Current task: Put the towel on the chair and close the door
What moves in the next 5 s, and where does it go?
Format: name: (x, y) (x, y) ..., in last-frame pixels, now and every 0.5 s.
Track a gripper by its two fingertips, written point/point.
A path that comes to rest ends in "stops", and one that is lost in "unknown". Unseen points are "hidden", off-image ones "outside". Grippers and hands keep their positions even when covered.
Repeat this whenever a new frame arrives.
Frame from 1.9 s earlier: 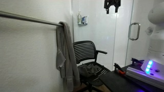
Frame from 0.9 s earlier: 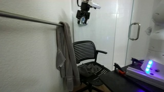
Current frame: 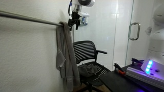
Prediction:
large gray towel: (67, 57) (67, 57) (67, 57) (70, 52) (72, 46) (75, 40) (83, 24) (99, 15) (110, 15) (102, 26) (85, 43)
gripper: (76, 30)/(71, 30) (71, 30)/(65, 31) (68, 33)/(65, 33) (69, 32)/(68, 33) (78, 22)/(77, 22) (86, 9)/(85, 10) outside outside outside (93, 1)/(91, 1) (93, 16)/(92, 16)

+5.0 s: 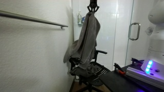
large gray towel: (85, 43) (87, 50) (90, 56) (92, 63) (92, 68) (91, 71) stops
gripper: (93, 16)/(92, 16) (98, 24)/(97, 24) (94, 31)/(93, 31) (90, 30)/(87, 29) (99, 24)/(92, 26) (118, 2)/(110, 8) outside outside outside outside outside

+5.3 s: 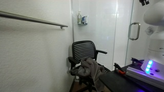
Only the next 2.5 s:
glass shower door: (146, 37) (145, 37) (145, 37) (144, 37) (143, 37) (140, 37)
gripper: (147, 4)/(143, 5) (143, 4)/(137, 4) (140, 10)/(133, 10) (140, 10)/(133, 10) (136, 16)/(131, 15) (130, 18)/(127, 17)

